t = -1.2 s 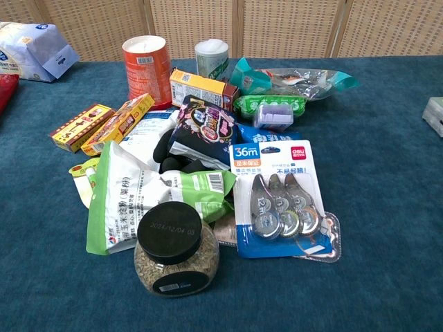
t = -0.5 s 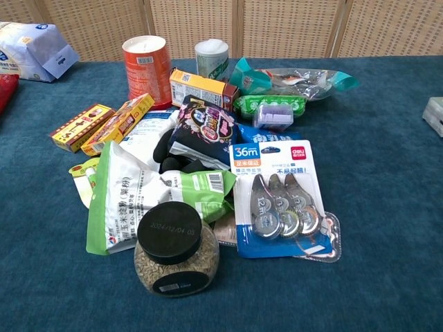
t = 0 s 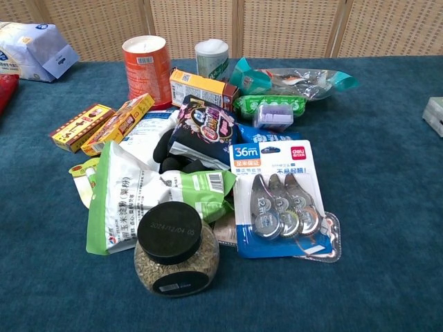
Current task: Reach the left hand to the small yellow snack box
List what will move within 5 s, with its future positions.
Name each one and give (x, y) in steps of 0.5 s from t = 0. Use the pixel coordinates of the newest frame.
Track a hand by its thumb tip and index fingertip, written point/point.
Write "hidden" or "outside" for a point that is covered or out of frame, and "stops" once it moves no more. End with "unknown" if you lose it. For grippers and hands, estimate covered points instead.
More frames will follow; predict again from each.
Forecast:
small yellow and brown snack box: (82, 128) (82, 128) (82, 128) (82, 127) (81, 125) (81, 125) (81, 125) (81, 125) (82, 124) (82, 124) (71, 104)
left five-fingered robot hand: outside outside (42, 157)/(74, 111) (55, 155)/(81, 116) (29, 129)/(54, 91) (13, 112)/(36, 72) (16, 123)/(37, 73) (34, 136)/(51, 81) (65, 141)/(73, 90) (80, 142)/(87, 101) (69, 118)/(76, 84)

